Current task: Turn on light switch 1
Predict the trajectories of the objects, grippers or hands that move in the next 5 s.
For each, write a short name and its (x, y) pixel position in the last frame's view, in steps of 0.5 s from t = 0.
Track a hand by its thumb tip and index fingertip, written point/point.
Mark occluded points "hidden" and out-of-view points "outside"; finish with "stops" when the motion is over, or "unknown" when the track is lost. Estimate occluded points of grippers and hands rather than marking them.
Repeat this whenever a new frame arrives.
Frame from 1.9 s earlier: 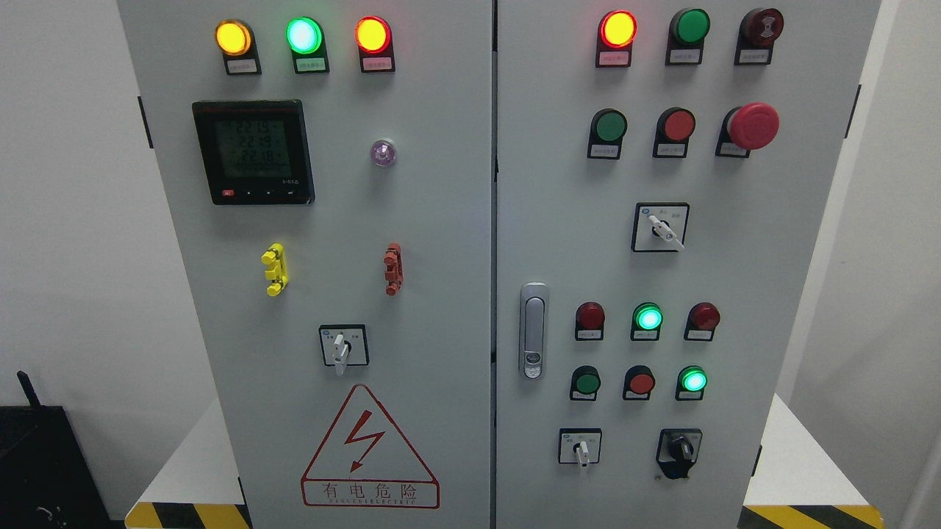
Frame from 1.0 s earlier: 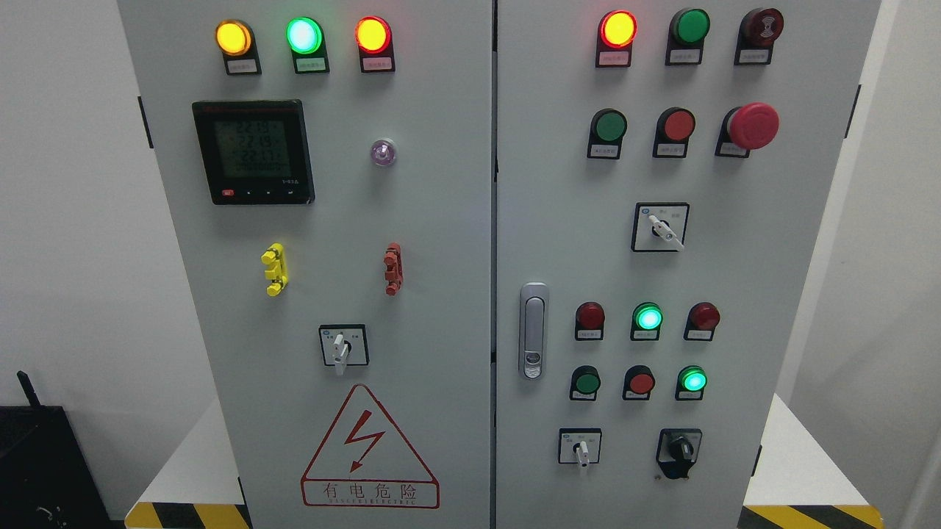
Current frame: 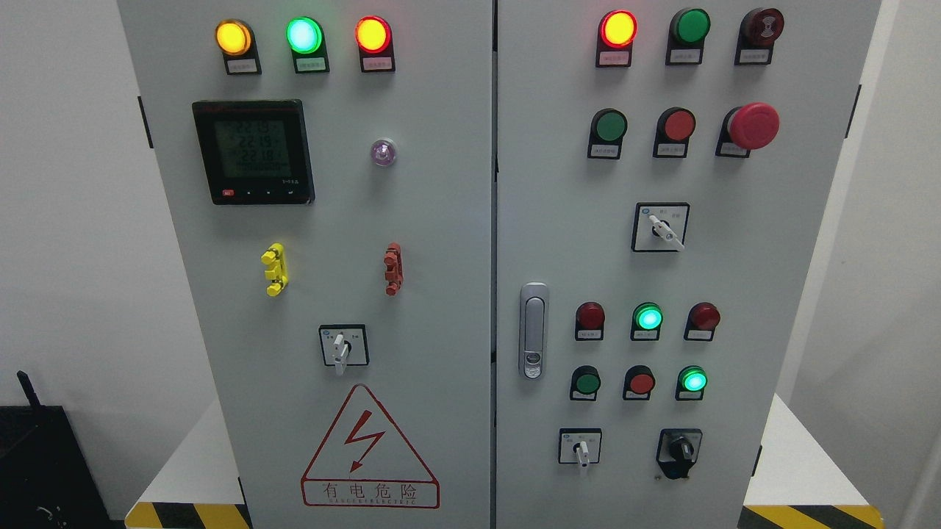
dark grey robot hand: outside outside outside outside outside (347, 429)/(321, 428) (347, 414)/(320, 414) (348, 397)/(320, 397) (351, 384)/(322, 380) (355, 385)/(327, 373) (358, 381)/(330, 371)

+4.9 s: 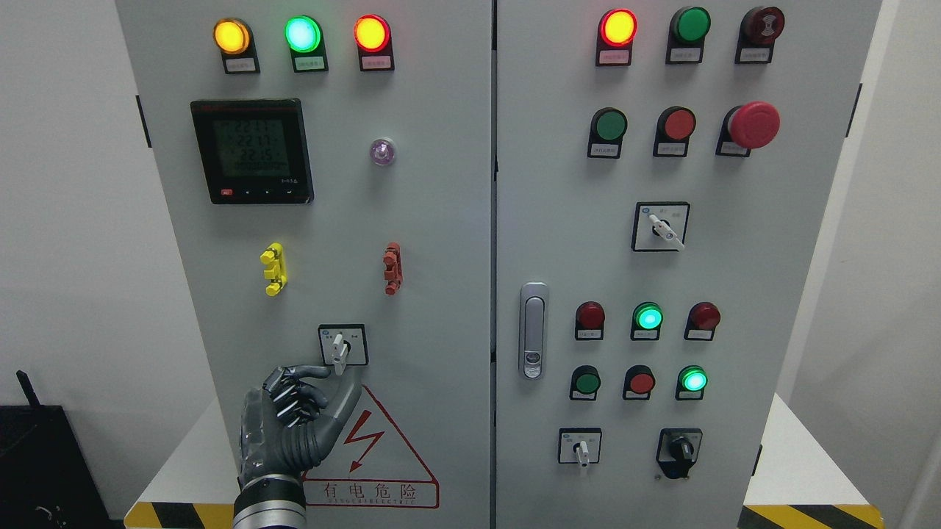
dark grey robot hand: (357, 384)/(329, 372) (360, 372)/(331, 367) (356, 360)/(332, 363) (353, 355)/(332, 361) (351, 353)/(332, 361) stops

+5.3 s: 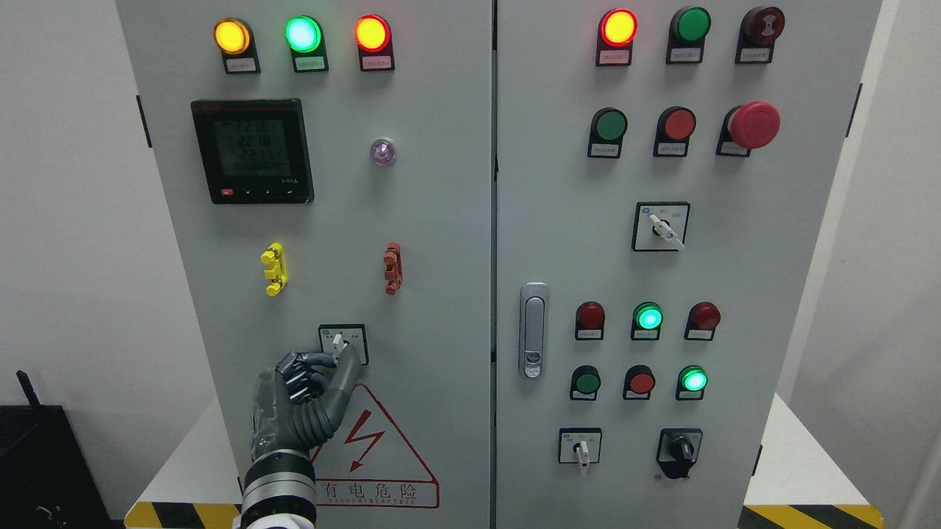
dark grey robot hand: (350, 347)/(335, 361) (350, 347)/(335, 361) (349, 346)/(335, 362) (348, 345)/(334, 362) (347, 345)/(332, 361) (346, 344)/(331, 361) (340, 341)/(328, 357) (344, 340)/(329, 359) (347, 340)/(329, 362) (345, 353)/(328, 375) (344, 366)/(326, 388)

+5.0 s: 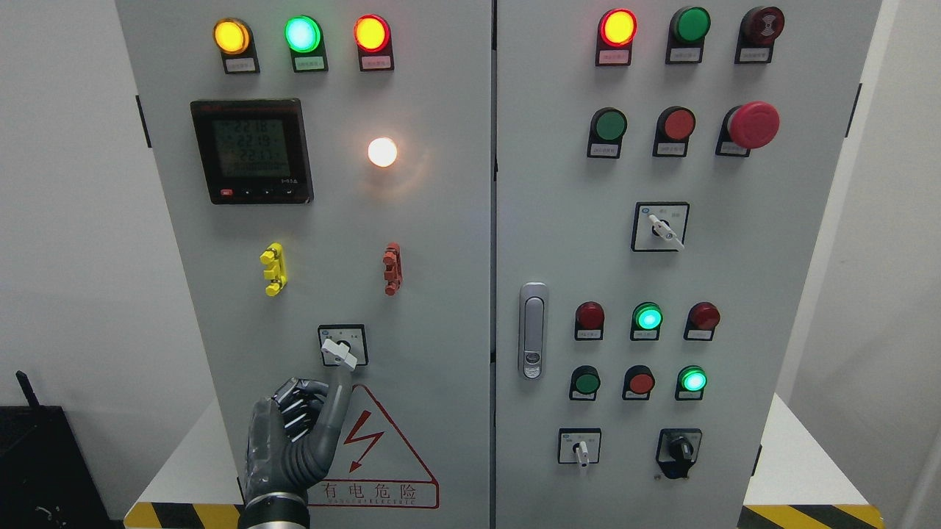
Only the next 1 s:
robot's left hand: (341, 399) (333, 502) outside

